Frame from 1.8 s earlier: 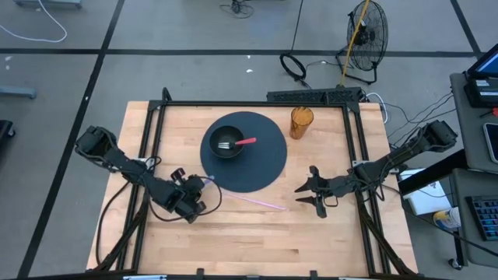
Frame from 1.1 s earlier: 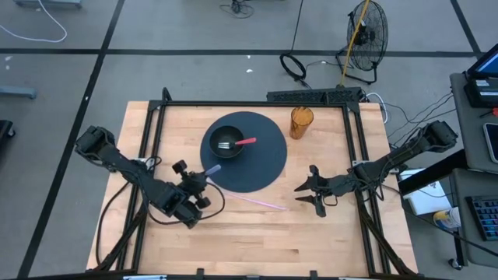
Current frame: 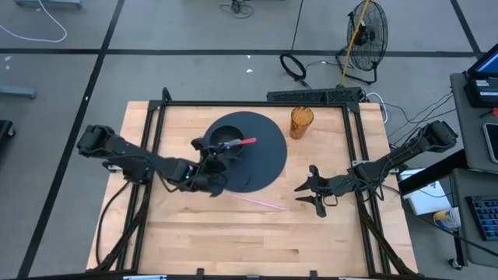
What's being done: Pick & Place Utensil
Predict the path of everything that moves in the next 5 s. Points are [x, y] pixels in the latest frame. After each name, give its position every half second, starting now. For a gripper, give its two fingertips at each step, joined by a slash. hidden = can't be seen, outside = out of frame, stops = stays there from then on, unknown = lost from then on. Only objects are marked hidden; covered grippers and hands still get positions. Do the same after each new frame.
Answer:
purple-handled fork: [224, 145] [229, 143] [234, 140] [238, 138] [238, 139] [238, 139] [237, 140] [237, 140] [236, 141] [236, 142] [236, 145]
robot's left gripper: [225, 143]/[226, 146] [230, 137]/[231, 139] [237, 136]/[238, 138] [239, 135]/[240, 137] [237, 137]/[238, 139] [237, 137]/[239, 140] [239, 138]/[240, 142] [239, 138]/[241, 141] [236, 138]/[238, 141] stops

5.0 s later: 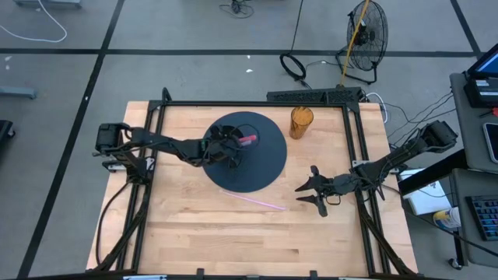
robot's left gripper: [235, 136]/[238, 142] [231, 137]/[234, 143] [225, 168]/[226, 176] [222, 184]/[222, 192] [220, 165]/[220, 172] [222, 155]/[222, 162] [222, 160]/[222, 167] stops
robot's right gripper: [296, 198]/[295, 191] [296, 198]/[295, 191] [295, 198]/[294, 191] [294, 198]/[293, 190] [292, 189]/[292, 182] [292, 162]/[293, 154] [297, 131]/[300, 124] [297, 125]/[299, 119] [298, 127]/[299, 120] [299, 129]/[301, 124] [301, 129]/[301, 126]

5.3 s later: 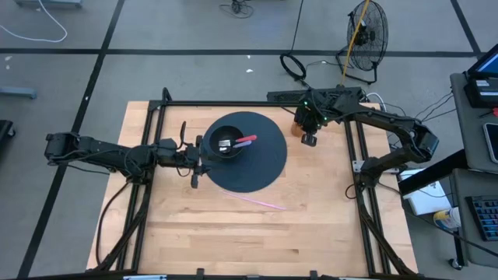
amber plastic cup: [301, 121] [301, 121] [300, 121] [285, 126] [278, 135] [271, 139] [268, 141] stops
robot's right gripper: [301, 128]/[301, 127] [301, 128]/[301, 128] [302, 127]/[302, 126] [288, 136]/[288, 136] [281, 142]/[281, 142] [276, 149]/[276, 149] [270, 146]/[270, 146] [269, 145]/[268, 144] [270, 145]/[270, 145] stops

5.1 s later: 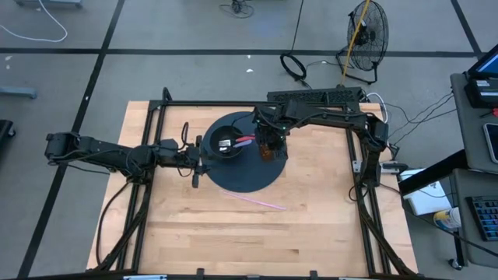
pink straw: [253, 201] [253, 201] [253, 201] [253, 201] [253, 201] [253, 201] [253, 201] [253, 201] [255, 201] [259, 202] [278, 204]
robot's left gripper: [222, 160]/[222, 166] [222, 160]/[222, 166] [222, 159]/[222, 166] [222, 160]/[222, 166] [222, 165]/[221, 171] [220, 173]/[219, 179] [218, 178]/[217, 184] stops
robot's right gripper: [270, 149]/[269, 144] [270, 148]/[269, 142] [271, 144]/[270, 138] [274, 155]/[272, 147] [254, 187]/[253, 179] [240, 199]/[239, 190] [244, 201]/[244, 193] [243, 204]/[243, 196] [250, 202]/[250, 198] [258, 202]/[258, 202] [286, 202]/[286, 202]

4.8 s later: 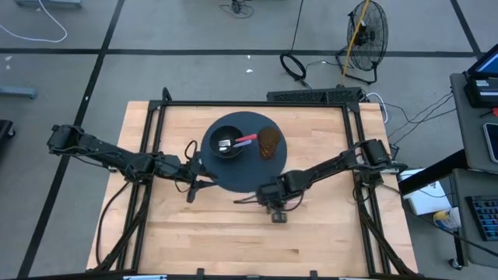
pink straw: [270, 204] [291, 205] [290, 206] [290, 206] [289, 206] [289, 206] [290, 205] [289, 202] [287, 196] [283, 187] [275, 161]
robot's right gripper: [274, 203]/[274, 203] [286, 205]/[286, 205] [283, 208]/[283, 201] [264, 208]/[264, 201] [263, 209]/[263, 203] [271, 205]/[271, 200] [271, 202]/[271, 200] [273, 199]/[273, 199] [270, 200]/[270, 200] [262, 192]/[262, 192] [259, 165]/[259, 165]

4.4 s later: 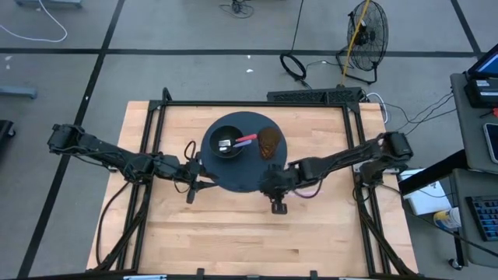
pink straw: [285, 192] [277, 167] [269, 141] [259, 127] [264, 123] [272, 122] [273, 125] [270, 131] [274, 131] [273, 134] [274, 138]
robot's right gripper: [264, 195]/[264, 195] [259, 172]/[259, 172] [260, 133]/[260, 133] [254, 117]/[254, 117] [253, 114]/[253, 114] [278, 110]/[278, 110] [272, 114]/[272, 114] [268, 120]/[268, 120] [274, 122]/[274, 122] [273, 123]/[274, 120] [278, 122]/[279, 116]

